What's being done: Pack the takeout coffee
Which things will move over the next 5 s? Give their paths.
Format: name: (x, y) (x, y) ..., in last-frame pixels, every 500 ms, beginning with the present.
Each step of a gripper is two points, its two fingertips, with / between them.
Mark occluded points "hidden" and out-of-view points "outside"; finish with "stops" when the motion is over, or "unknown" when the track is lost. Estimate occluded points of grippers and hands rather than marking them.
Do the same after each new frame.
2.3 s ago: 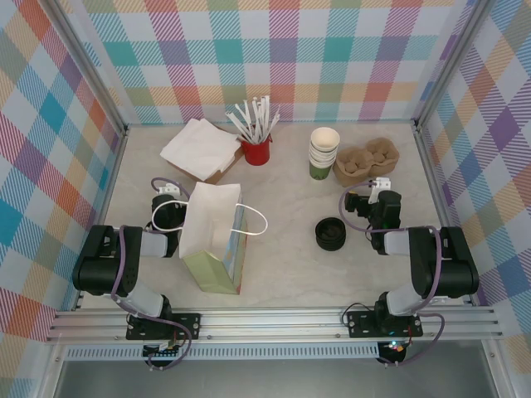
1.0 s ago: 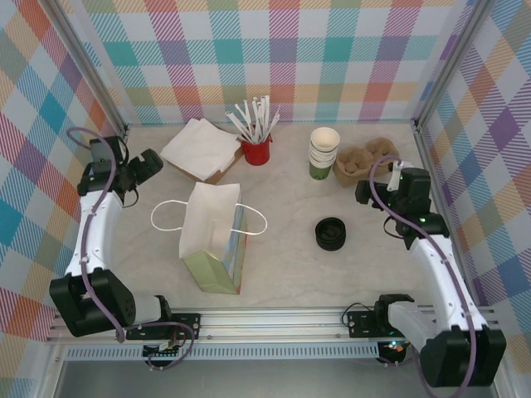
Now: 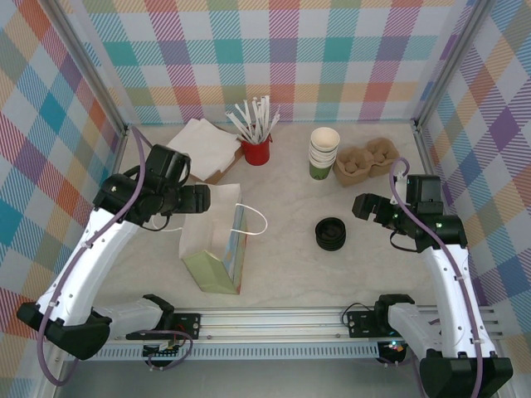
green paper bag with white handles: (212, 238) (202, 225) (191, 212) (165, 193) (136, 179) stops
robot's left gripper: (175, 197)/(203, 198) (188, 202)/(198, 202) (175, 180)/(176, 180) (126, 151)/(127, 151) (102, 143)/(103, 143) (99, 146)/(109, 143) (89, 138)/(112, 129) (172, 154)/(196, 148) (232, 198)/(254, 194) (239, 217)/(260, 209) (238, 217)/(259, 209)
robot's right gripper: (358, 205)/(387, 213) (357, 205)/(387, 213) (358, 206)/(387, 213) (358, 208)/(388, 214) (356, 208)/(385, 214) (354, 209)/(384, 215) (356, 209)/(385, 215) (351, 194)/(379, 202) (346, 151)/(367, 164) (333, 136)/(347, 144) (335, 141)/(339, 143)

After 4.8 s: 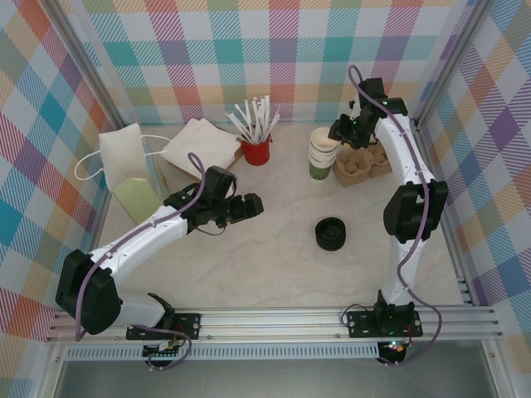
green paper cup: (324, 144) (322, 145) (324, 135) (306, 159) (285, 194) (272, 221) stops
robot's left gripper: (239, 216)/(260, 209) (237, 217)/(259, 209) (233, 215)/(256, 208) (221, 212)/(245, 204) (214, 217)/(238, 207) stops
robot's right gripper: (332, 138)/(342, 142) (336, 143)/(337, 143) (340, 132)/(340, 132) (333, 138)/(333, 138) (297, 206)/(297, 206) (285, 214)/(287, 215) (285, 208)/(300, 208) (316, 195)/(338, 197) (332, 218)/(350, 219) (338, 225)/(349, 224) (340, 226)/(347, 226)

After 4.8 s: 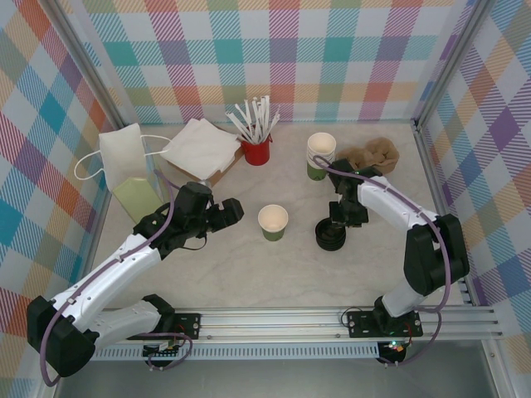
black plastic lid: (331, 230) (331, 228) (330, 217) (318, 213) (311, 210) (309, 210) (306, 210) (301, 207) (295, 199) (290, 191) (293, 194)
robot's left gripper: (214, 220)/(239, 210) (214, 220)/(239, 210) (227, 214)/(249, 206) (273, 208)/(296, 204) (288, 209)/(306, 206) (295, 210)/(303, 208) (296, 210)/(299, 209) (278, 202)/(281, 202) (276, 191)/(278, 191) (279, 191)/(281, 190) (266, 196)/(279, 193)
robot's right gripper: (339, 225)/(348, 225) (342, 227)/(346, 227) (341, 217)/(345, 217) (325, 210)/(328, 209) (321, 210)/(325, 210) (319, 209)/(323, 209) (315, 208)/(326, 207) (317, 196)/(332, 199) (297, 197)/(307, 200) (287, 198)/(292, 199) (293, 197)/(297, 197)

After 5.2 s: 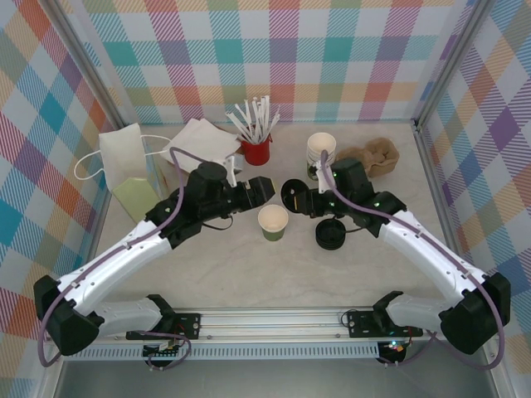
black plastic lid: (295, 196) (284, 201) (276, 201) (275, 201) (270, 199) (269, 204) (272, 204) (274, 204) stops
robot's left gripper: (257, 192)/(273, 186) (258, 194)/(267, 178) (270, 196)/(276, 182) (276, 188)/(277, 185) (271, 191)/(272, 189) (271, 202)/(272, 201) (273, 202)/(275, 202) stops
robot's right gripper: (295, 201)/(300, 200) (285, 201)/(290, 196) (279, 201)/(283, 196) (278, 202)/(284, 196) (291, 220)/(313, 197) (292, 233)/(302, 201) (278, 222)/(284, 189) (273, 218)/(276, 189) (273, 217)/(274, 191) stops

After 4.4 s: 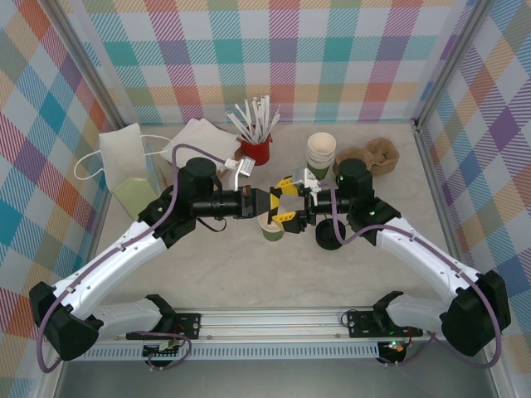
black plastic lid: (274, 206) (276, 206) (278, 207) (278, 204) (275, 207) (273, 212) (274, 215) stops
robot's left gripper: (277, 202)/(278, 202) (277, 201)/(278, 201) (264, 202)/(277, 200) (215, 216)/(236, 213) (197, 232)/(220, 227) (193, 234)/(218, 229) (193, 235)/(218, 230) (193, 235)/(218, 230) (193, 235)/(218, 230) (198, 234)/(222, 228) (233, 228)/(255, 222)
robot's right gripper: (272, 219)/(274, 193) (273, 218)/(275, 195) (277, 221)/(281, 201) (275, 208)/(288, 193) (270, 214)/(285, 198) (270, 221)/(282, 203) (269, 224)/(280, 206) (268, 226)/(280, 207) (267, 227)/(280, 206) (262, 225)/(279, 201) (290, 210)/(313, 198)

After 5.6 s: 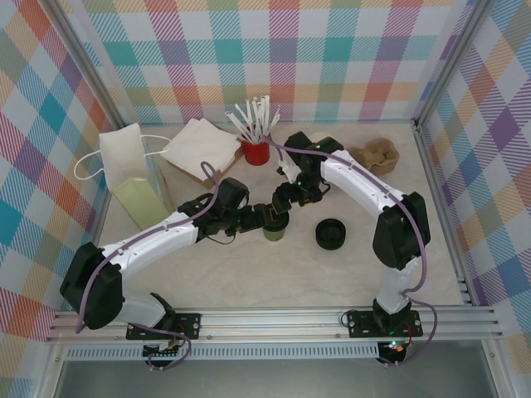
green paper cup: (274, 224) (274, 224) (274, 224) (274, 225) (273, 225) (273, 225) (272, 225) (272, 225) (270, 225) (266, 224) (262, 224)
black plastic lid: (274, 218) (274, 218) (274, 218) (274, 219) (274, 219) (274, 219) (273, 219) (272, 219) (270, 219) (266, 219) (262, 219)
robot's left gripper: (246, 224)/(267, 218) (248, 223)/(269, 217) (249, 224)/(267, 218) (248, 227)/(263, 221) (249, 227)/(264, 221) (251, 227)/(264, 221) (247, 228)/(265, 221) (234, 221)/(255, 211) (222, 226)/(244, 214) (230, 228)/(250, 217) (236, 229)/(255, 219)
robot's right gripper: (280, 211)/(300, 205) (281, 212)/(299, 208) (282, 215)/(297, 210) (280, 216)/(296, 212) (281, 217)/(295, 214) (281, 219)/(295, 216) (281, 214)/(300, 209) (274, 217)/(294, 215) (262, 214)/(279, 215) (262, 210)/(278, 210) (269, 217)/(284, 216)

